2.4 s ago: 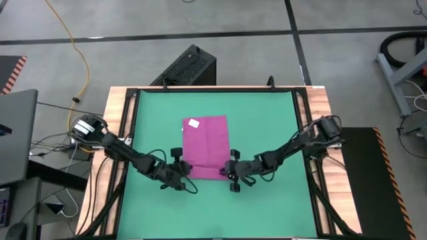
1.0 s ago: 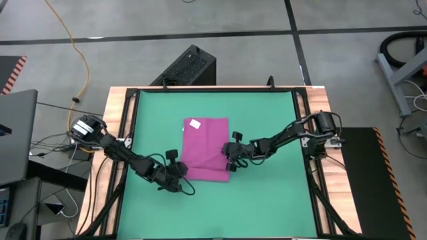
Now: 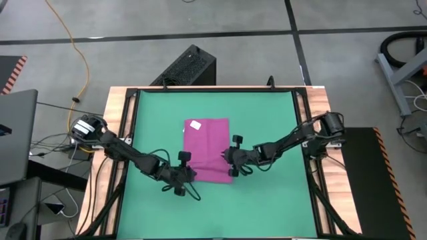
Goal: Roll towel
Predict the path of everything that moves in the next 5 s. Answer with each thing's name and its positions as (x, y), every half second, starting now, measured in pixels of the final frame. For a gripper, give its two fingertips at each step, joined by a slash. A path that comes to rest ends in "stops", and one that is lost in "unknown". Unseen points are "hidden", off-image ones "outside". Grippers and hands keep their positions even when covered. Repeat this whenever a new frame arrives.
robot's left gripper: (197, 173)/(197, 173) (195, 171)/(195, 171) (189, 170)/(189, 170) stops
robot's right gripper: (221, 156)/(221, 153) (222, 158)/(223, 155) (224, 159)/(225, 156) (224, 158)/(225, 155) (227, 178)/(227, 175) (223, 187)/(222, 175) (221, 185)/(220, 173) (222, 184)/(221, 175) (222, 180)/(222, 174) (224, 192)/(221, 179) (222, 185)/(221, 173)

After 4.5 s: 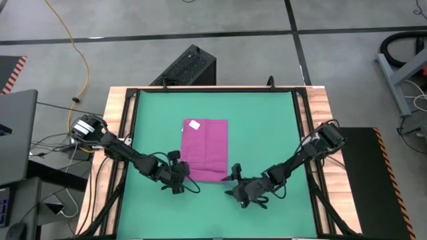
robot's left gripper: (189, 172)/(189, 172) (188, 172)/(188, 172) (189, 172)/(189, 172) (194, 175)/(194, 175) (191, 173)/(191, 173) (191, 174)/(191, 174) (191, 175)/(191, 175) (190, 175)/(190, 175) (188, 173)/(188, 173) (191, 189)/(191, 189) (192, 182)/(192, 182)
robot's right gripper: (224, 192)/(221, 179) (222, 185)/(221, 173) (224, 177)/(224, 173) (225, 178)/(225, 177) (227, 177)/(227, 177) (226, 172)/(226, 171) stops

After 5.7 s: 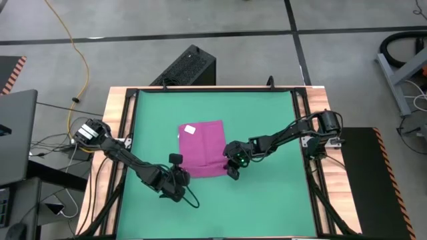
robot's right gripper: (226, 169)/(226, 169) (226, 170)/(226, 168) (226, 169)/(227, 164) (222, 168)/(222, 162) (221, 167)/(221, 166) (221, 165)/(221, 165) (222, 166)/(222, 165) (222, 166)/(222, 165) (220, 162)/(220, 160) (225, 181)/(222, 169) (221, 174)/(219, 163)

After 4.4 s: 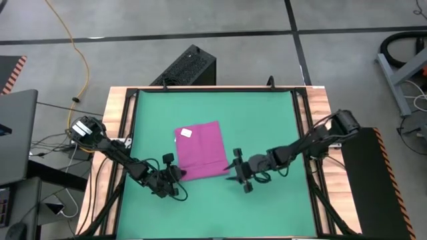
magenta towel: (201, 151) (201, 151) (200, 151) (199, 151) (198, 153) (195, 155) (193, 156) (191, 157) stops
robot's left gripper: (185, 173)/(185, 173) (184, 172)/(184, 172) (184, 173)/(184, 173) (185, 176)/(185, 176) (186, 178)/(186, 178) (186, 182)/(186, 182) (185, 185)/(185, 185) (187, 188)/(187, 188) (185, 179)/(185, 179) (188, 183)/(188, 183) (188, 183)/(188, 183)
robot's right gripper: (226, 179)/(223, 170) (222, 177)/(219, 165) (222, 168)/(221, 160) (223, 166)/(223, 165) (221, 167)/(221, 166) (218, 160)/(218, 160) (215, 163)/(215, 162) (214, 161)/(214, 160) stops

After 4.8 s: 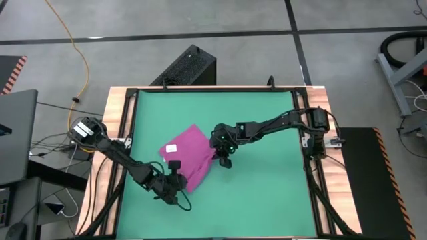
magenta towel: (189, 157) (187, 158) (187, 158) (187, 157) (187, 156) (192, 157) (197, 158) (196, 157) (195, 157) (194, 157) (201, 159)
robot's left gripper: (188, 183)/(188, 183) (188, 184)/(188, 184) (189, 181)/(189, 181) (187, 154)/(187, 154) (190, 145)/(190, 145) (194, 149)/(194, 149) (197, 150)/(197, 150) (197, 151)/(197, 151) (197, 151)/(197, 151) (194, 143)/(194, 143) (199, 149)/(199, 149)
robot's right gripper: (212, 158)/(212, 158) (212, 158)/(212, 158) (212, 158)/(212, 157) (212, 158)/(212, 158) (212, 159)/(212, 159) (211, 160)/(211, 160) (217, 165)/(216, 165) (218, 163)/(218, 163) (218, 166)/(218, 166) (219, 167)/(219, 167) (221, 172)/(221, 171)

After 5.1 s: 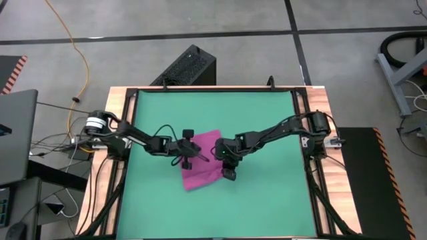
robot's left gripper: (199, 150)/(199, 150) (199, 150)/(199, 150) (199, 150)/(199, 150) (200, 151)/(200, 151) (202, 166)/(202, 166) (201, 185)/(201, 185) (197, 189)/(197, 189) (194, 177)/(194, 177) (190, 168)/(190, 168) (191, 182)/(191, 182) (193, 185)/(193, 185)

